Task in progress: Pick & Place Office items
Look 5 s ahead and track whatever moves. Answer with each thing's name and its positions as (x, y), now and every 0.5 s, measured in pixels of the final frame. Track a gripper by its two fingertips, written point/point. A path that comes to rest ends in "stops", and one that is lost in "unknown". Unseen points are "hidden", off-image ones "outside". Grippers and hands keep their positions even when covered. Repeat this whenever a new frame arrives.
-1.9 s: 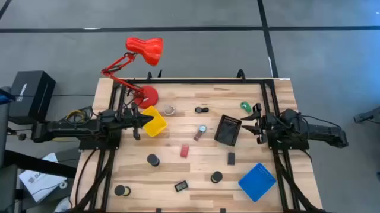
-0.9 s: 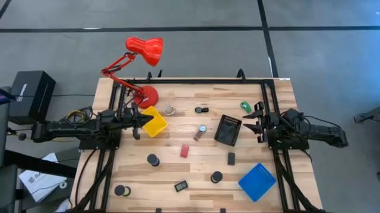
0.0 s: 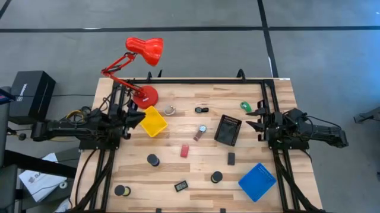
robot's left gripper: (146, 114)/(146, 117) (151, 125)/(150, 129) (168, 127)/(167, 132) (170, 120)/(170, 127) stops
robot's right gripper: (246, 121)/(246, 114) (246, 120)/(246, 114) (247, 123)/(246, 116) (249, 132)/(247, 124) (236, 148)/(231, 137) (216, 170)/(210, 159) (217, 182)/(210, 173) stops

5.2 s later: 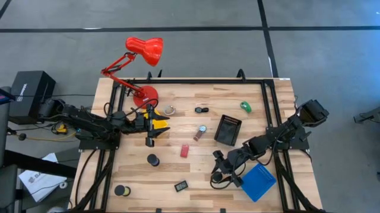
cylindrical jar with black lid: (216, 177) (214, 174) (214, 165) (222, 146) (229, 122) stops
robot's right gripper: (218, 183)/(212, 174) (215, 179)/(210, 171) (212, 171)/(208, 163) (224, 150)/(220, 142) (229, 126)/(229, 117) (226, 124)/(227, 116) (226, 124)/(227, 116) (225, 124)/(227, 116) (226, 122)/(228, 115) (225, 119)/(227, 111) (226, 115)/(228, 106)

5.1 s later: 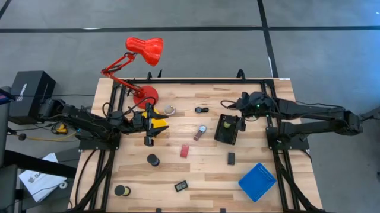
robot's left gripper: (169, 117)/(169, 126) (168, 114)/(169, 122) (169, 111)/(170, 119) (174, 112)/(176, 120) (175, 113)/(177, 121) (182, 111)/(184, 118) (176, 108)/(180, 113) (174, 111)/(177, 116) (172, 109)/(176, 114) stops
robot's right gripper: (226, 117)/(228, 108) (229, 118)/(229, 108) (234, 106)/(236, 96) (236, 98)/(240, 89) (233, 99)/(238, 91) stops

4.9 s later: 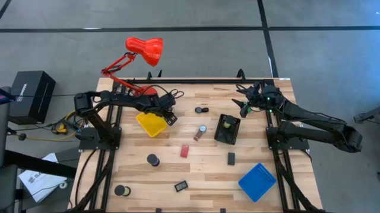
robot's left gripper: (168, 111)/(172, 116) (171, 109)/(175, 114) (172, 110)/(174, 113) (175, 109)/(175, 109) (164, 112)/(165, 112) (153, 120)/(153, 121) (152, 120)/(154, 122) (153, 119)/(156, 122) (159, 117)/(162, 120) (163, 116)/(166, 118) (167, 113)/(170, 116)

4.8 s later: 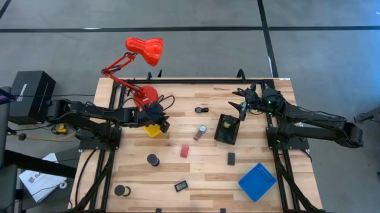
black rectangular eraser: (231, 159) (231, 159) (231, 159) (231, 159) (231, 159) (231, 159) (231, 159) (231, 159) (231, 159) (231, 160) (233, 169)
robot's left gripper: (166, 114)/(169, 117) (168, 114)/(171, 117) (174, 121)/(176, 125) (179, 128)/(180, 132) (179, 128)/(180, 132) (179, 127)/(180, 131) (179, 127)/(180, 131) (179, 122)/(181, 126) stops
robot's right gripper: (228, 101)/(232, 93) (228, 102)/(232, 93) (228, 102)/(232, 93) (228, 101)/(232, 93) (226, 103)/(229, 96) (224, 131)/(226, 124) (228, 158)/(236, 153) (228, 163)/(236, 159) (227, 163)/(235, 160) (228, 163)/(232, 160) (230, 174)/(234, 170)

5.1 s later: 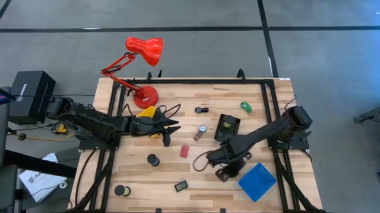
black rectangular eraser: (233, 171) hidden hidden (254, 182) stops
robot's left gripper: (179, 122)/(180, 127) (179, 126)/(180, 130) (179, 126)/(180, 130) (179, 126)/(180, 130) (179, 126)/(180, 130) (179, 126)/(180, 130) (179, 125)/(180, 129) (179, 116)/(181, 120) (179, 112)/(181, 116) stops
robot's right gripper: (234, 176)/(239, 172) (262, 189)/(268, 186) (254, 188)/(260, 184) (252, 188)/(260, 183) (248, 174)/(254, 167) (232, 155)/(233, 146) (237, 131)/(239, 126) (245, 107)/(249, 105) (248, 101)/(252, 100) (249, 103)/(253, 101) (240, 97)/(243, 95)

